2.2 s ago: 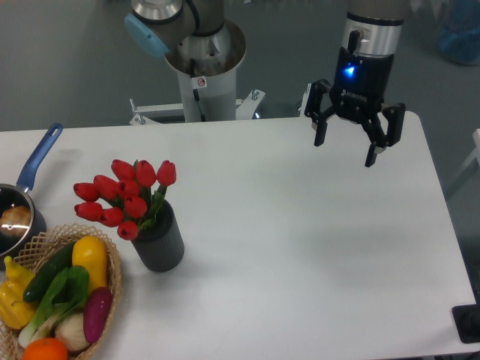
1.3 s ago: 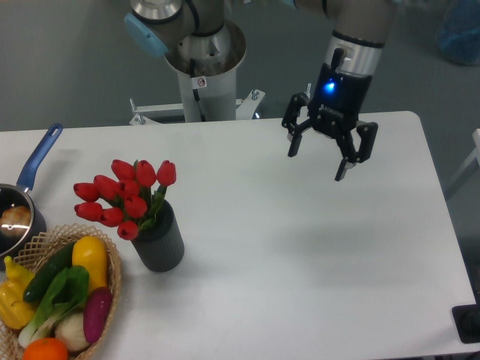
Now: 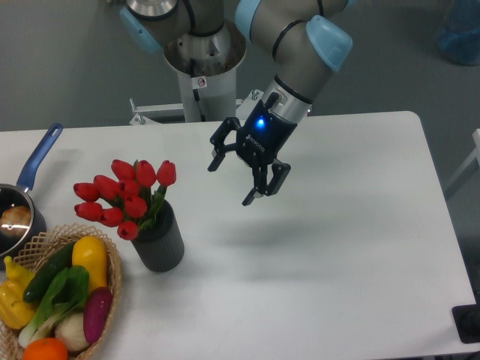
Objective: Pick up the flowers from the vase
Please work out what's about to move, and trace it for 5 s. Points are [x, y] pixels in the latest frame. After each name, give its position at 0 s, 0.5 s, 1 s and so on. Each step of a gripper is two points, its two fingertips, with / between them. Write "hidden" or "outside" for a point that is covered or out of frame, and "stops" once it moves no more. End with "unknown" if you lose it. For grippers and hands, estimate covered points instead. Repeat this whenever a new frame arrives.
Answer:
gripper: [245, 202]/[213, 171] [239, 203]/[208, 171] [220, 204]/[190, 171] [189, 205]/[163, 169] [180, 211]/[156, 175] [167, 219]/[145, 182] [159, 223]/[138, 185] [151, 225]/[131, 186] [149, 225]/[130, 187] [147, 223]/[131, 193] [144, 219]/[132, 198]

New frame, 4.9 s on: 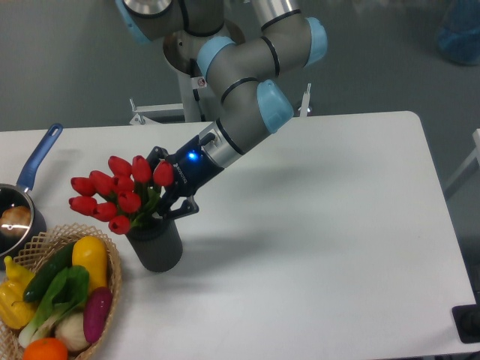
red tulip bouquet: [125, 196] [125, 195] [125, 194] [130, 188] [133, 179] [135, 167] [137, 154] [140, 140] [142, 128] [160, 119] [196, 122]
gripper: [144, 220]/[132, 197] [143, 218]/[133, 200] [141, 218]/[131, 200] [147, 215]/[137, 197] [148, 204]/[136, 187] [148, 194]/[135, 175] [147, 187]/[133, 168] [150, 171]/[135, 151] [148, 163]/[132, 143] [157, 157]/[141, 136] [195, 152]/[178, 133]

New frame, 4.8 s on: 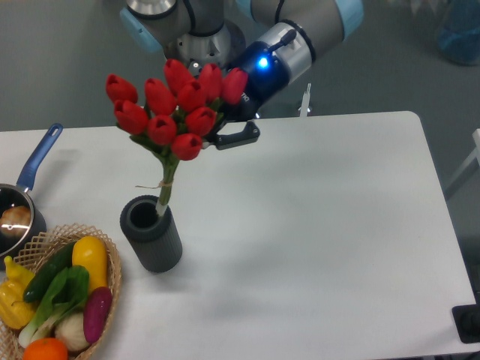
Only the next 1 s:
red tulip bouquet: [176, 115] [222, 130] [248, 148]
gripper: [181, 153]/[164, 134] [229, 159]/[210, 141] [271, 184]/[252, 170]

